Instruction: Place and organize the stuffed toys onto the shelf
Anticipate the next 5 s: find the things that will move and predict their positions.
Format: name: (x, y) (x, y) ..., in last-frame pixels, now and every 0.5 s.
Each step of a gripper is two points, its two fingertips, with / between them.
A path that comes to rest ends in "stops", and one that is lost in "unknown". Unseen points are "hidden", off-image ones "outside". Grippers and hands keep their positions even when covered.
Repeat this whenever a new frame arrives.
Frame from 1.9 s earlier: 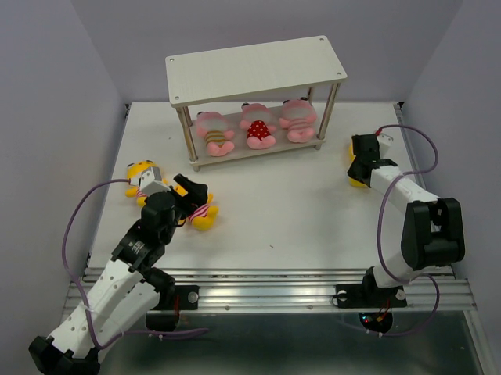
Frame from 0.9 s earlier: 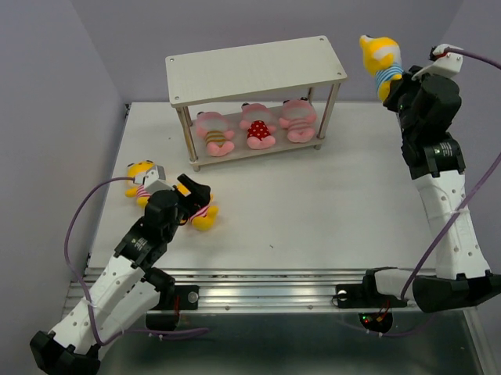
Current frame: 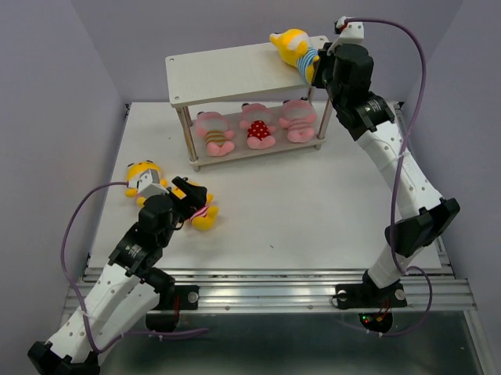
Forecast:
yellow plush with blue stripes: (298, 55) (310, 52) (311, 50) (310, 50) (309, 49) (310, 49) stops
robot's left gripper: (184, 201)/(204, 188) (183, 201)/(203, 189) (183, 201)/(203, 188) (183, 201)/(203, 188) (183, 201)/(203, 188) (183, 201)/(203, 188) (182, 206)/(202, 192) (175, 216)/(193, 197) (171, 217)/(190, 197) (169, 211)/(188, 192) (168, 210)/(187, 191)
robot's right gripper: (319, 62)/(319, 62) (324, 60)/(324, 60) (318, 63)/(318, 63) (313, 63)/(313, 63) (303, 65)/(315, 66) (302, 63)/(320, 65) (309, 68)/(341, 70) (264, 147)/(290, 136) (216, 210)/(232, 198) (205, 216)/(217, 208) (211, 213)/(211, 213)

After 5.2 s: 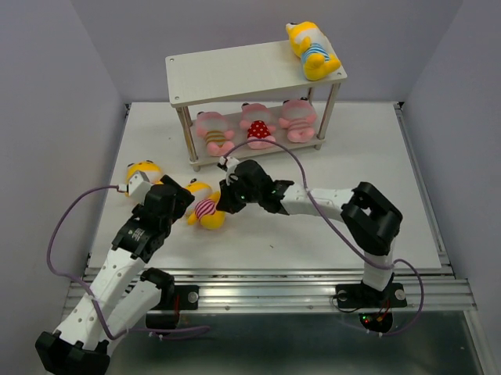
yellow plush with red stripes: (204, 205) (227, 146) (245, 93) (258, 71) (251, 70) (250, 64) (253, 59) (257, 58) stops
robot's right gripper: (217, 208)/(217, 208) (247, 162)/(247, 162) (264, 114)/(264, 114) (266, 86)/(266, 86) (266, 80)/(266, 80) (267, 70)/(269, 69) (270, 66)/(272, 65) (272, 64)/(278, 63) (266, 64)/(278, 61) (261, 65)/(279, 58) (276, 67)/(306, 53)

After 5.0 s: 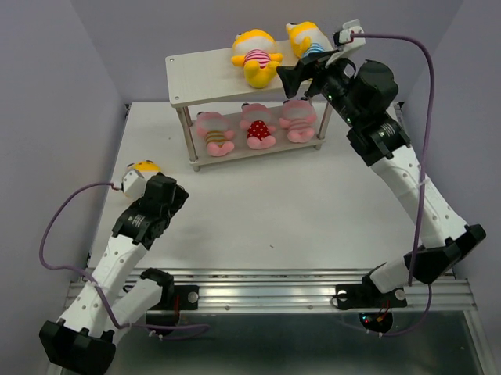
yellow plush with pink stripes: (147, 184) (148, 185) (149, 185) (149, 186) (146, 171) (131, 107) (158, 78) (184, 72) (194, 72) (197, 70) (200, 67)
robot's left gripper: (160, 213)/(179, 192) (133, 219)/(148, 195) (135, 211)/(146, 192) (141, 203)/(145, 197) (142, 188)/(142, 188) (119, 117)/(119, 117) (160, 81)/(160, 81) (177, 77)/(177, 77) (186, 79)/(186, 79) (192, 78)/(192, 78) (197, 76)/(197, 76)
robot's right gripper: (276, 67)/(306, 53) (283, 141)/(306, 126) (284, 156)/(306, 144) (290, 152)/(314, 142) (296, 155)/(321, 148) (303, 161)/(329, 159) (304, 160)/(330, 158) (306, 161)/(332, 160) (309, 161)/(335, 159) stops

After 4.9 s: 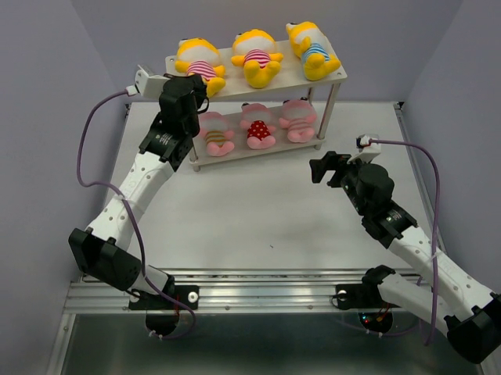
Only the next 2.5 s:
robot's left gripper: (197, 76)/(197, 76) (195, 79)/(197, 73) (191, 85)/(199, 65) (169, 91)/(183, 65) (145, 164)/(164, 141) unknown
robot's right gripper: (311, 159)/(338, 159) (311, 159)/(338, 159) (311, 159)/(338, 159) (311, 159)/(338, 159) (329, 158)/(355, 166) unknown

